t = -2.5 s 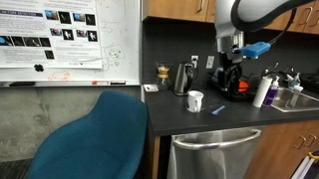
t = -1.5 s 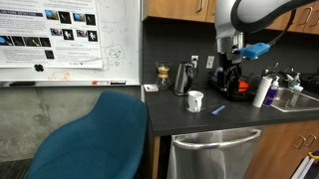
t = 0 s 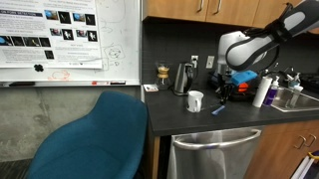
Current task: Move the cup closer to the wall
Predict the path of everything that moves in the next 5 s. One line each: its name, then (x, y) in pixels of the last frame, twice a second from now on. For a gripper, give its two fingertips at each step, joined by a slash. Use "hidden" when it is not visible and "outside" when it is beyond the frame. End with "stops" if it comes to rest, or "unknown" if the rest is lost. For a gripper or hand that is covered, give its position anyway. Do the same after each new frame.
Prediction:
white mug: (195, 101) (195, 101) (195, 101) (195, 101) (193, 102) (189, 102) (185, 103) (181, 103) stops
gripper: (224, 103)/(222, 104) (218, 103)/(218, 104) (214, 100)/(214, 100) (210, 95)/(210, 95) (204, 96)/(204, 96) (199, 96)/(199, 96) (193, 97)/(193, 97) (186, 96)/(186, 96) (190, 95)/(189, 95) (194, 99)/(194, 99) (197, 103)/(192, 104)

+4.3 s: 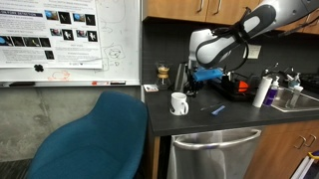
gripper: (194, 97)/(194, 97) (196, 102)/(193, 102) (200, 104)/(191, 107) (203, 106)/(189, 111) (201, 107)/(188, 112) (201, 107)/(188, 112) (200, 107)/(187, 112) (197, 109)/(187, 114) (190, 110)/(186, 111) (186, 109)/(184, 110) (184, 108)/(182, 108)

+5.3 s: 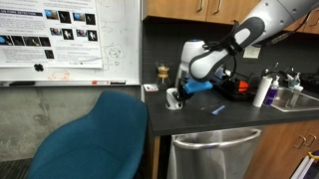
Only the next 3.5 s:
white mug: (173, 99) (171, 97) (169, 94) stops
gripper: (183, 106)/(180, 106) (179, 101)/(176, 101) (174, 98)/(172, 98) (176, 97)/(168, 98) (183, 98)/(169, 98) (194, 101)/(180, 104) (208, 100)/(195, 104) (218, 98)/(206, 103)

